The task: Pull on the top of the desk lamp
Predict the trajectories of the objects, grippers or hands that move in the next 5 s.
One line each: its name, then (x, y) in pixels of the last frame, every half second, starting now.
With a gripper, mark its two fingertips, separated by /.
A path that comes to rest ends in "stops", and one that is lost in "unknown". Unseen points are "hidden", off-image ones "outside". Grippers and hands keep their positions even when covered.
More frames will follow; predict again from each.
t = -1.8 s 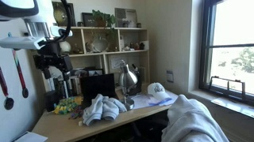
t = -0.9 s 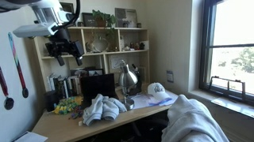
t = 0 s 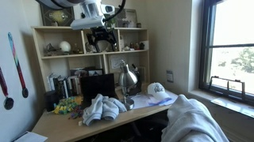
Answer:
gripper: (114, 50)/(100, 52) (121, 53)/(107, 54) (126, 59)/(113, 59) (129, 62)/(118, 62) (126, 64)/(122, 64) (126, 64)/(123, 64) (126, 64)/(123, 64) (126, 63)/(124, 63) (127, 63)/(124, 63) (127, 64)/(124, 64) (123, 63)/(121, 63)

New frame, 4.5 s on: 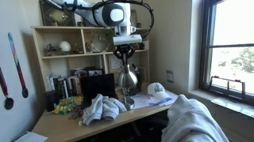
silver desk lamp: (127, 83) (126, 83) (124, 83) (123, 83) (122, 83) (121, 83) (120, 82) stops
gripper: (127, 64)/(124, 64) (123, 63)/(121, 63) (123, 63)/(121, 64) (122, 63)/(120, 63) (121, 62)/(120, 63) (122, 61)/(121, 62) (123, 60)/(122, 61) (122, 60)/(121, 61) (124, 59)/(124, 60) (124, 58)/(124, 59) (122, 58)/(121, 59)

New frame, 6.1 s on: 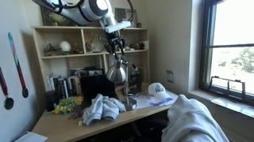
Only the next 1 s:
gripper: (123, 55)/(117, 58) (124, 49)/(112, 54) (117, 42)/(103, 46)

